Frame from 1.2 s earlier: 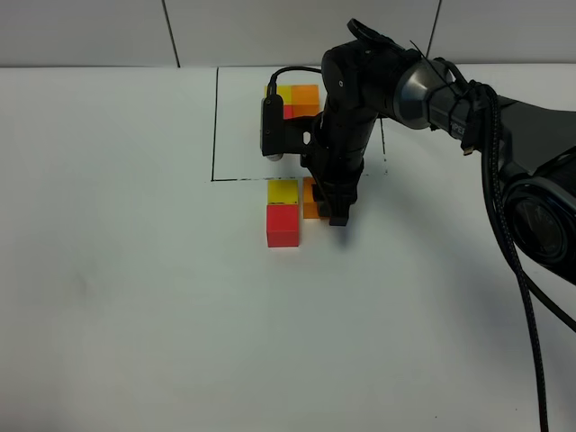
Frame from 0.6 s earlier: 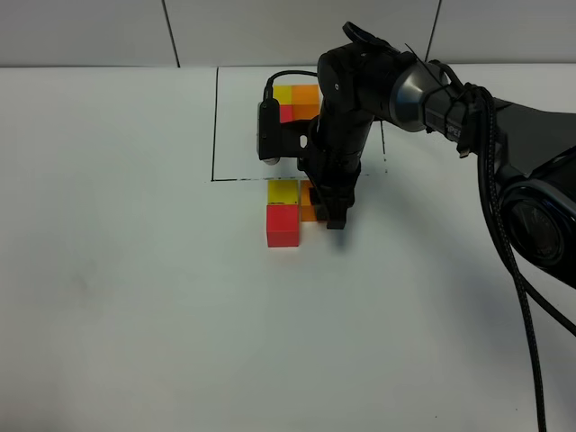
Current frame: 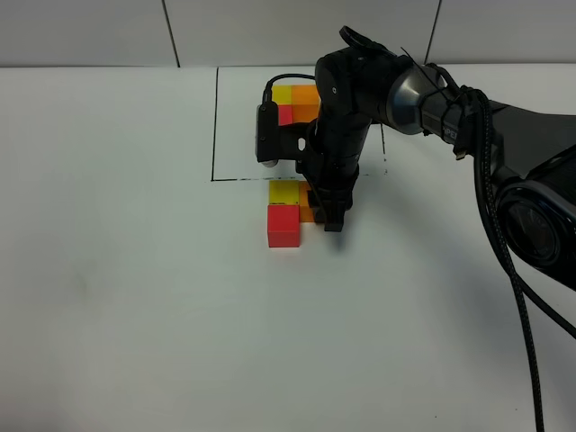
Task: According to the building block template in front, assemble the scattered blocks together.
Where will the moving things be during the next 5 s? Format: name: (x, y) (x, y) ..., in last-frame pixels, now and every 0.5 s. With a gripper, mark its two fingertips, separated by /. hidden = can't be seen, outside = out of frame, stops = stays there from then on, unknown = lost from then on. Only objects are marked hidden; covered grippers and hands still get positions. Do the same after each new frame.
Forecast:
black robot gripper: (320, 221)/(318, 192) (320, 222)/(318, 191) (320, 237)/(318, 184) (372, 174)/(371, 131) outside outside outside outside outside outside outside

